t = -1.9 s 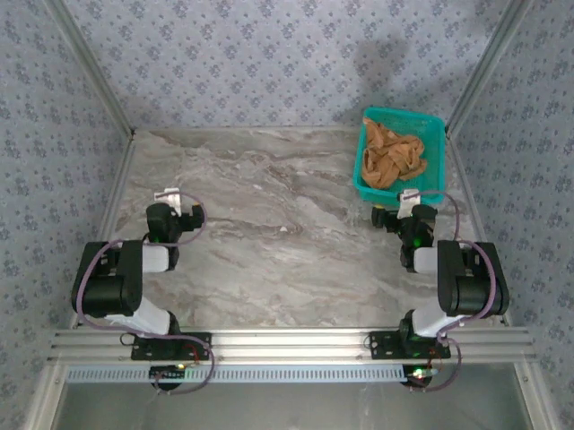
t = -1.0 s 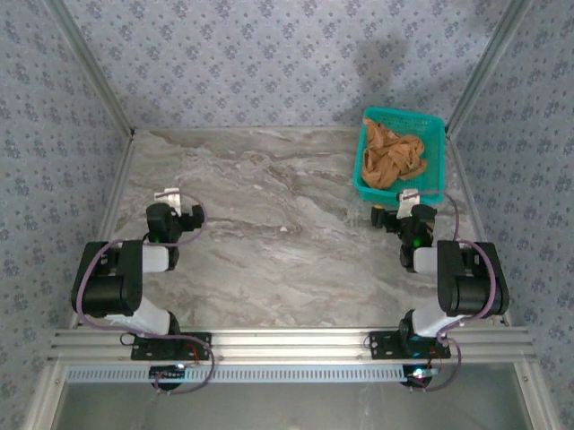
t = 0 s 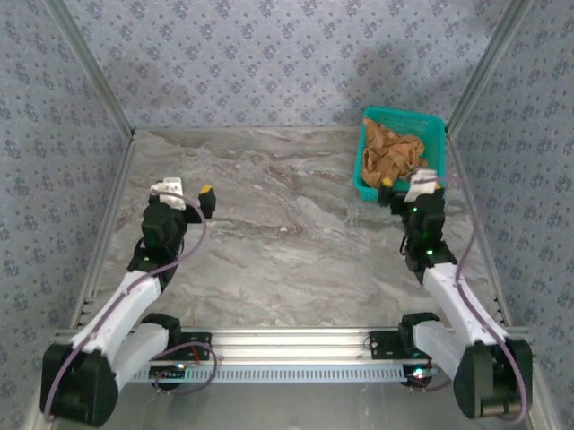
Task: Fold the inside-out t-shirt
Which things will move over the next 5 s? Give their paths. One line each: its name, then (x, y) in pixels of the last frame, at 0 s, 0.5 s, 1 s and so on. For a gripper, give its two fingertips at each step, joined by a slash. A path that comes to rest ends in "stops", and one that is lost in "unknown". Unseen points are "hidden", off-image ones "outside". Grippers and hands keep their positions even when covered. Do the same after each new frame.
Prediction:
orange t-shirt: (390, 156) (390, 156) (390, 156) (390, 156) (389, 157) (381, 145) (372, 133) (311, 156) (268, 215) stops
robot's left gripper: (171, 188)/(205, 186) (174, 230)/(203, 218) (174, 230)/(202, 217) (176, 231)/(203, 218) (176, 231)/(203, 219) (175, 232)/(202, 218) (174, 232)/(200, 217) (175, 232)/(201, 217) (183, 233)/(208, 221) (228, 228)/(246, 223) (239, 224)/(251, 220)
robot's right gripper: (389, 181)/(424, 183) (400, 149)/(418, 171) (390, 153)/(398, 171) (394, 160)/(399, 170) (398, 160)/(398, 160) (401, 115)/(401, 115) (398, 63)/(398, 63) (304, 72)/(304, 72) (272, 138)/(285, 142) (301, 182)/(317, 186) (278, 213)/(293, 216)

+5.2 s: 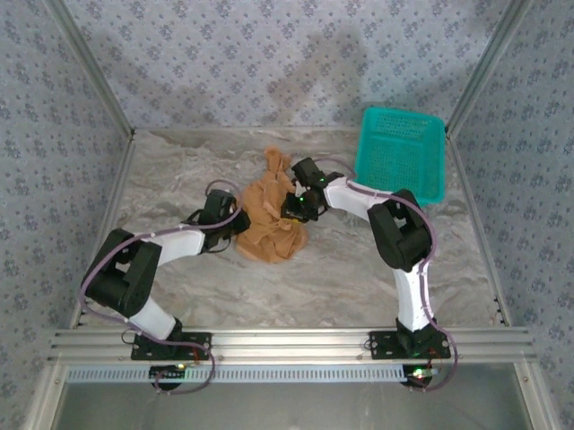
orange t-shirt: (268, 215) (247, 211) (226, 195) (245, 172) (266, 215) (278, 215) (263, 182) (248, 146) (259, 184) (269, 229) (269, 231)
robot's left gripper: (244, 219)/(246, 218) (193, 176)/(193, 176) (179, 164)/(179, 164) (181, 126)/(181, 126) (211, 183)/(227, 173) (220, 237)/(236, 231) (229, 233)/(229, 233) (151, 142)/(151, 142) (169, 166)/(169, 166) (202, 231)/(212, 225) (192, 223)/(207, 214)
robot's right gripper: (284, 217)/(289, 218) (304, 176)/(304, 176) (313, 159)/(313, 159) (336, 126)/(336, 126) (327, 165)/(327, 165) (322, 166)/(322, 166) (329, 163)/(329, 163) (362, 139)/(363, 139) (351, 148)/(351, 148) (347, 184)/(347, 184) (348, 182)/(348, 182)

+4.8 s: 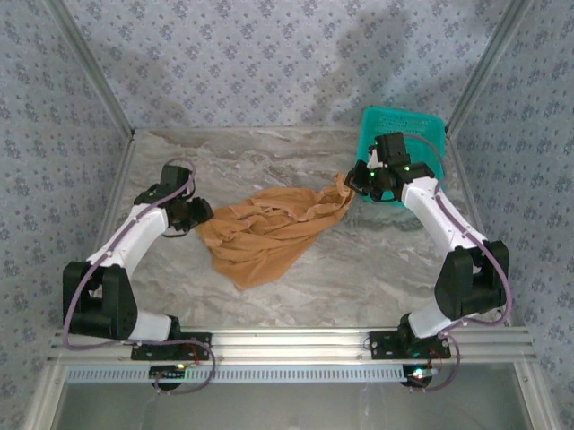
orange t-shirt: (269, 231) (269, 231) (269, 231) (270, 229) (270, 229) (270, 229) (269, 226) (251, 190) (238, 166) (239, 189) (250, 226)
robot's left gripper: (197, 220)/(208, 215) (180, 238)/(192, 227) (197, 229)/(200, 226) (177, 197)/(181, 193) (186, 234)/(193, 215) (194, 224)/(195, 218) (192, 212)/(192, 212) (114, 124)/(114, 124) (69, 77)/(69, 77) (60, 68)/(60, 68) (154, 168)/(162, 150)
robot's right gripper: (347, 183)/(347, 183) (348, 179)/(349, 179) (347, 179)/(347, 179) (355, 178)/(355, 178) (355, 178)/(355, 178) (354, 178)/(354, 178) (355, 175)/(355, 175) (377, 146)/(377, 146) (383, 126)/(383, 126) (399, 97)/(399, 97) (325, 132)/(338, 144)

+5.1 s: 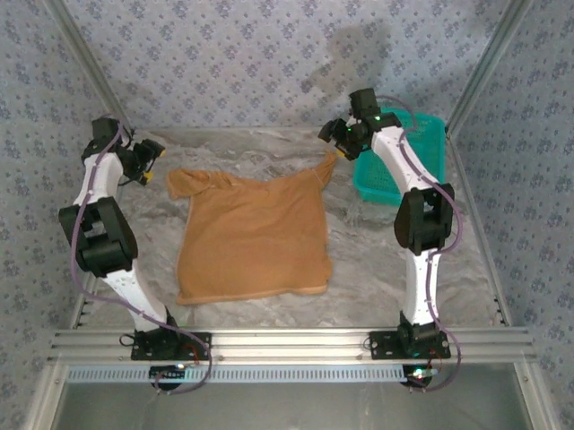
orange t-shirt: (252, 233) (252, 237) (257, 223) (260, 223) (261, 234) (261, 235) (261, 236) (261, 236) (261, 236) stops
robot's left gripper: (153, 173)/(162, 154) (211, 239)/(223, 224) (215, 237)/(228, 224) (221, 225)/(233, 214) (210, 245)/(222, 235) (217, 244)/(227, 235) (217, 247)/(226, 239) (216, 249)/(225, 241) (210, 255)/(218, 247) stops
robot's right gripper: (322, 139)/(337, 151) (295, 181)/(303, 185) (295, 217)/(304, 220) (309, 208)/(318, 210) (294, 189)/(303, 190) (282, 183)/(295, 181) (287, 177)/(287, 177) (283, 183)/(299, 179) (295, 189)/(296, 188) (296, 160)/(296, 160) (303, 136)/(325, 141)

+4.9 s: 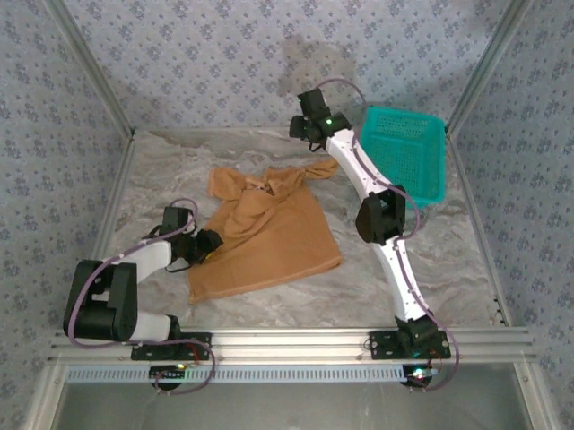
orange t-shirt: (262, 231) (261, 232) (260, 232) (260, 228) (259, 212) (261, 206) (262, 204) (260, 216) (260, 219) (261, 224) (254, 226)
robot's left gripper: (213, 251)/(220, 244) (209, 213)/(221, 202) (215, 182)/(228, 170) (216, 173)/(216, 173) (164, 145)/(164, 145) (169, 169)/(177, 157) (227, 207)/(236, 198) (225, 212)/(234, 203) (244, 201)/(252, 195) (256, 230)/(262, 226) (236, 238)/(240, 234)
robot's right gripper: (298, 128)/(313, 131) (295, 179)/(314, 180) (308, 168)/(325, 172) (314, 170)/(314, 170) (329, 131)/(329, 131) (325, 138)/(341, 147) (305, 195)/(310, 196) (309, 251)/(313, 251) (301, 185)/(307, 186) (291, 176)/(297, 177) (302, 160)/(305, 161)

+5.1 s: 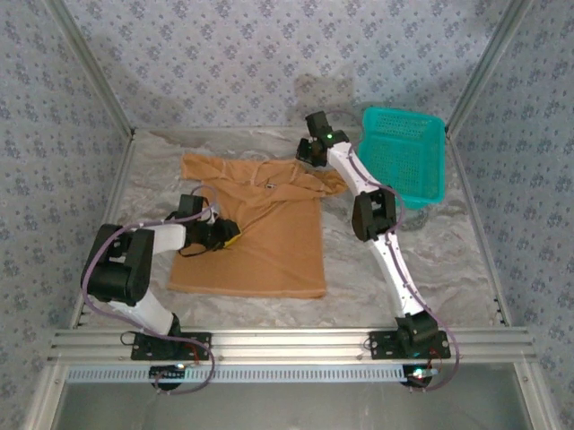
robot's left gripper: (236, 238)/(240, 234) (244, 226)/(250, 222) (242, 230)/(248, 227) (240, 236)/(246, 232) (236, 237)/(242, 234) (232, 236)/(237, 232) (257, 237)/(268, 237) (285, 236)/(294, 238) stops
robot's right gripper: (302, 156)/(307, 158) (310, 187)/(316, 189) (310, 276)/(320, 271) (303, 291)/(314, 284) (308, 294)/(312, 291) (310, 285)/(310, 285) (313, 267)/(313, 267) (332, 239)/(332, 239) (340, 247)/(353, 249) (337, 241)/(346, 250) (340, 237)/(347, 247)

